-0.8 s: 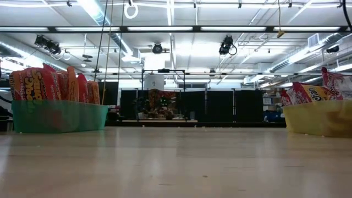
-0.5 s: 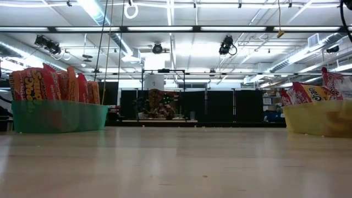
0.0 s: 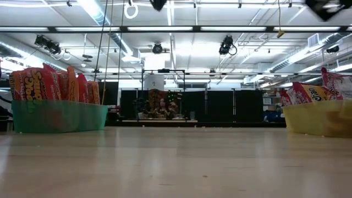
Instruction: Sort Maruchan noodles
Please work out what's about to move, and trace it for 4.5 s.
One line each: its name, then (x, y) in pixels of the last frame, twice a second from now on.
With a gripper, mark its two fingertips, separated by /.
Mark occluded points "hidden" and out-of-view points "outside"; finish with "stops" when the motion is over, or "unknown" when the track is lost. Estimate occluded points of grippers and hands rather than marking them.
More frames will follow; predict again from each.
robot's left gripper: outside (157, 26)/(156, 22) (113, 21)/(113, 21) (82, 19)/(82, 19) (82, 40)/(81, 39) (84, 44)/(83, 43) (84, 41)/(83, 40) stops
robot's right gripper: outside (222, 3)/(220, 5) outside (290, 7)/(290, 7) (281, 37)/(281, 37) (270, 61)/(270, 61) stops

